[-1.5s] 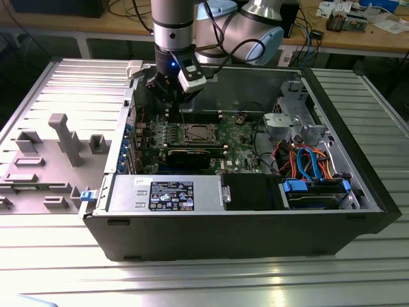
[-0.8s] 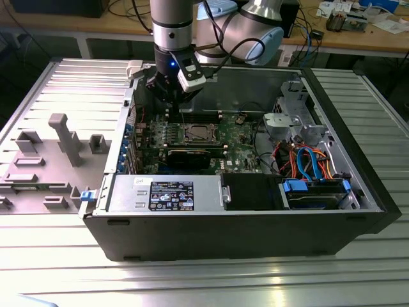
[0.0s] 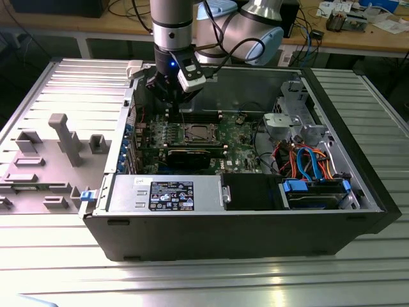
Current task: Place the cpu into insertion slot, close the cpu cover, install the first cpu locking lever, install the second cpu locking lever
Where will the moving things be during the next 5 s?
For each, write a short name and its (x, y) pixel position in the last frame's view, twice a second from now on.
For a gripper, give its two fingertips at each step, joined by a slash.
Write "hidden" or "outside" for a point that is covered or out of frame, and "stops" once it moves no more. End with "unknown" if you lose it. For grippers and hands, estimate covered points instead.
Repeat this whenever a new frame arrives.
metal cpu locking lever: (182, 114) (183, 114) (184, 114) (185, 114) (186, 114) (190, 115) (194, 117) stops
gripper: (176, 114)/(176, 114) (176, 112)/(176, 112) (176, 110)/(176, 110) (178, 109)/(178, 109) (183, 110)/(183, 110) (188, 111)/(188, 111) (188, 111)/(188, 111) (188, 111)/(188, 111) (188, 111)/(188, 111) (191, 111)/(191, 111) (192, 109)/(191, 109)

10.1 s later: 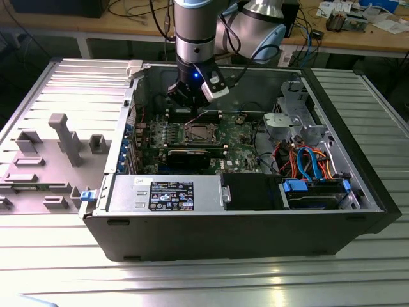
gripper: (194, 117)/(194, 117) (196, 117)/(195, 117) (196, 116)/(196, 116) (198, 115)/(197, 115) (200, 116)/(200, 116) (202, 117)/(202, 117) (204, 118)/(204, 118) (205, 119)/(205, 119) stops

